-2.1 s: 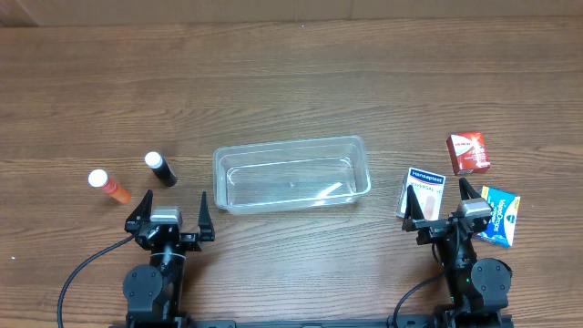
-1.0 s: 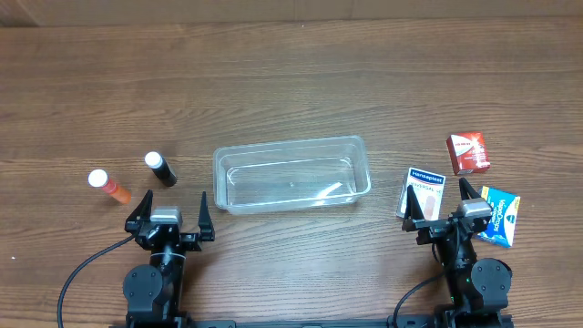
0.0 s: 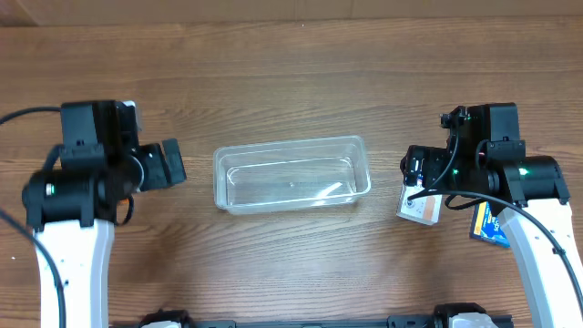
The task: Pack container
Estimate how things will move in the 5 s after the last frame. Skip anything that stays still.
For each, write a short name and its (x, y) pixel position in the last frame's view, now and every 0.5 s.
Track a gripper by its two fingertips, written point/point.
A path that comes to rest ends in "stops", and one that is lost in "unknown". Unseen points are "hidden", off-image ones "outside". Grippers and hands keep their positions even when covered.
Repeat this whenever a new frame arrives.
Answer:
dark bottle with white cap: hidden (160, 169) (161, 170) (177, 172) (234, 173) (231, 173) stops
orange tube with white cap: hidden (109, 186) (109, 186) (109, 186) (109, 186) (109, 186) (109, 186) (109, 186) (109, 186) (133, 170) (187, 166)
robot's left gripper: (123, 171)/(179, 159) (134, 167)/(181, 155) (150, 166)/(168, 162) (154, 159)/(166, 157) (228, 175)/(239, 174) (227, 172)/(243, 171) (182, 144)/(235, 139) (51, 200)/(100, 164) (93, 192)/(120, 174) (104, 191)/(114, 184) (200, 176)/(212, 173)

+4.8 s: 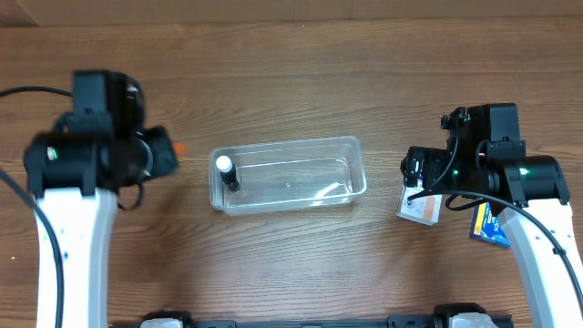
orange tube with white cap: (164, 149) (222, 191) (228, 194) stops
white Hansaplast box: (422, 196) (422, 196) (422, 196) (422, 196) (422, 196) (422, 196) (423, 196) (385, 184) (332, 165) (332, 173) (332, 177)
robot's left gripper: (149, 161)/(161, 156) (221, 199)/(231, 196) (216, 198)/(242, 193) (164, 147)/(219, 137) (106, 170)/(159, 149) (108, 171)/(160, 150) stops
robot's right gripper: (402, 172)/(450, 174) (402, 172)/(450, 174) (402, 172)/(450, 174) (408, 173)/(458, 179) (417, 185)/(464, 200) (402, 194)/(445, 206) (404, 203)/(436, 212) (391, 174)/(427, 177) (321, 176)/(354, 172) (317, 179)/(357, 175) (485, 137)/(543, 169)

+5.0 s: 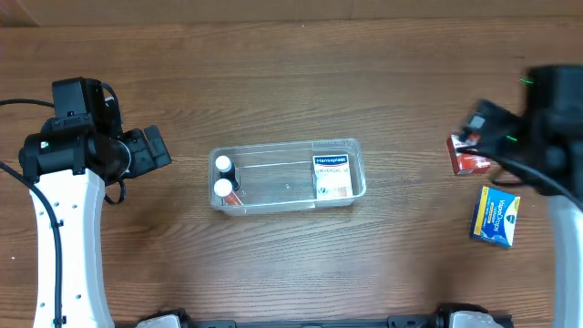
blue and yellow VapoDrops box: (496, 216) (496, 216) (496, 216) (496, 216) (487, 214) (379, 165) (303, 164) (300, 170) (297, 174) (293, 177) (293, 177)
robot's right gripper: (471, 131)/(529, 158) (510, 189)/(557, 228) (486, 190)/(535, 211) (475, 206)/(521, 223) (477, 208)/(514, 223) (409, 136)/(450, 141) (284, 160)/(317, 161) (283, 172)/(314, 172) (281, 173)/(315, 174) (300, 168)/(340, 167) (463, 131)/(515, 135)

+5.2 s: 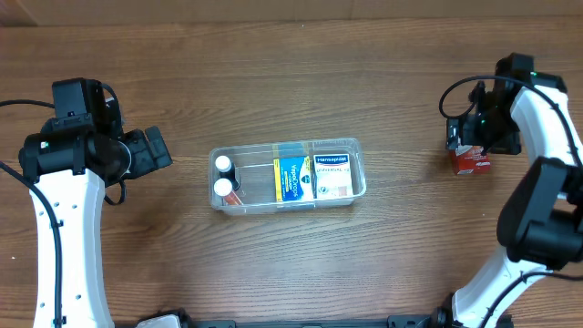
red medicine box: (468, 153) (470, 151) (468, 153) (468, 152) (447, 143) (360, 143) (257, 182) stops
robot's left gripper: (112, 174)/(163, 153) (112, 174)/(163, 153) (112, 173)/(163, 153) (112, 174)/(163, 153) (112, 174)/(163, 153) (112, 176)/(164, 155) (113, 177)/(164, 156) (113, 177)/(164, 156) (117, 174)/(169, 156) (148, 150)/(198, 141) (145, 212)/(201, 210)
robot's right gripper: (450, 149)/(497, 150) (447, 151)/(493, 152) (450, 150)/(496, 149) (446, 153)/(488, 152) (448, 155)/(478, 157) (314, 153)/(341, 149) (244, 179)/(271, 176) (243, 186)/(276, 183) (311, 112)/(357, 118) (452, 92)/(506, 108) (465, 187)/(523, 208)

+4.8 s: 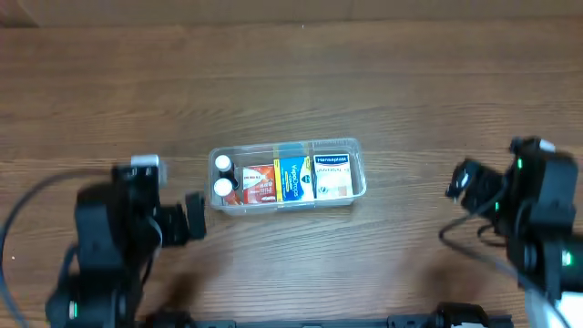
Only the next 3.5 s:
robot's left gripper: (150, 196)/(203, 193) (148, 223)/(203, 221) (148, 224)/(203, 222) (148, 224)/(203, 222) (148, 224)/(203, 222) (148, 216)/(201, 215) (149, 195)/(200, 193) (149, 195)/(200, 193)
robot's right gripper: (458, 173)/(515, 193) (464, 186)/(523, 207) (420, 188)/(476, 181) (406, 191)/(459, 181) stops

